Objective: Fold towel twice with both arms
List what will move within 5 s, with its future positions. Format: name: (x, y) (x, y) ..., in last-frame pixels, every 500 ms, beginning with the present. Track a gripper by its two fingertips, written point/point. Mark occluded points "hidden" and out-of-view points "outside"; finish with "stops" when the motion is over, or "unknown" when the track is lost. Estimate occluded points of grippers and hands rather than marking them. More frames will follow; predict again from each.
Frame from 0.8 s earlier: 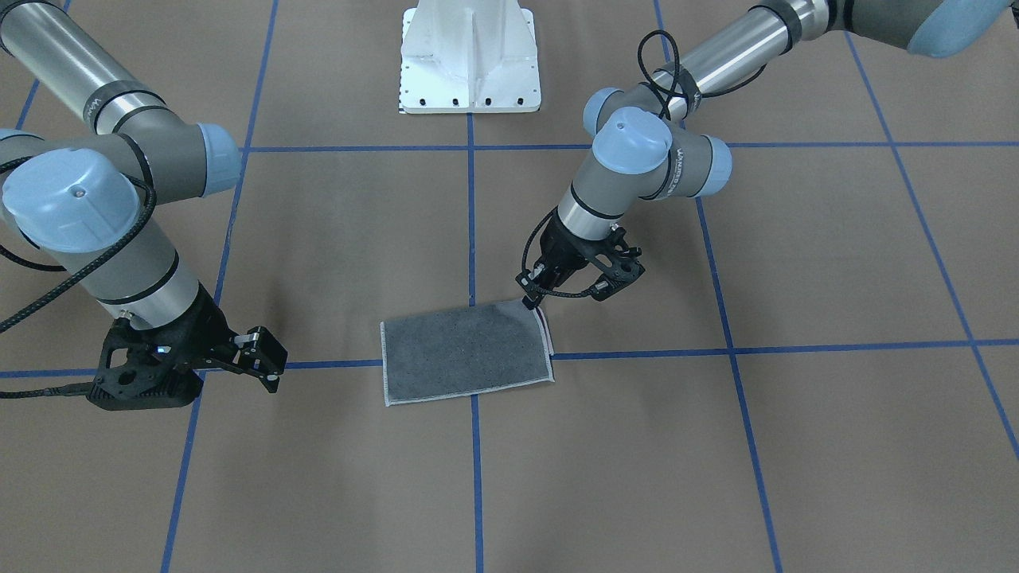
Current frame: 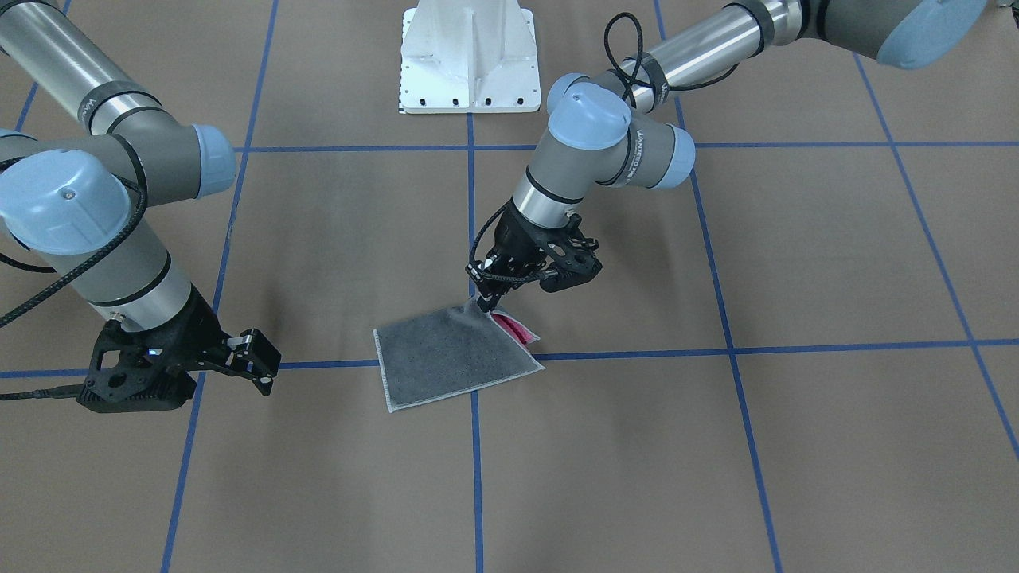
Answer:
grey and pink towel: (455, 357) (457, 354) (465, 349) (483, 340) (502, 331) (499, 328) (486, 328) stops
robot's left gripper: (482, 312)/(482, 312) (476, 312)/(475, 312) (532, 298)/(531, 298) (580, 283)/(580, 283) (554, 284)/(554, 284) (494, 296)/(493, 296) (443, 299)/(442, 299) (439, 303)/(437, 303) (448, 296)/(396, 291) (505, 303)/(443, 302) (687, 321)/(621, 314)
robot's right gripper: (269, 391)/(197, 395) (260, 394)/(187, 398) (260, 394)/(188, 398) (261, 394)/(189, 398) (263, 393)/(190, 397) (263, 393)/(190, 397) (259, 394)/(187, 398) (259, 394)/(186, 398) (259, 394)/(186, 398) (216, 406)/(140, 412) (71, 412)/outside

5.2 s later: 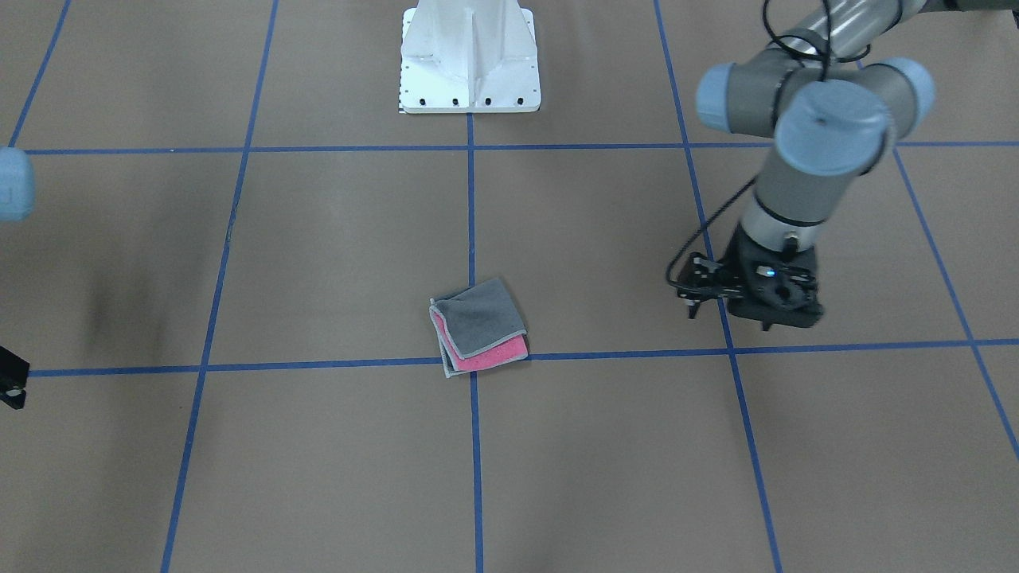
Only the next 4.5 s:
robot's left gripper: (763, 328)/(695, 316) (978, 316)/(905, 297) outside/(1012, 239) outside outside outside outside stops
robot's right gripper: (18, 406)/outside outside outside outside stops

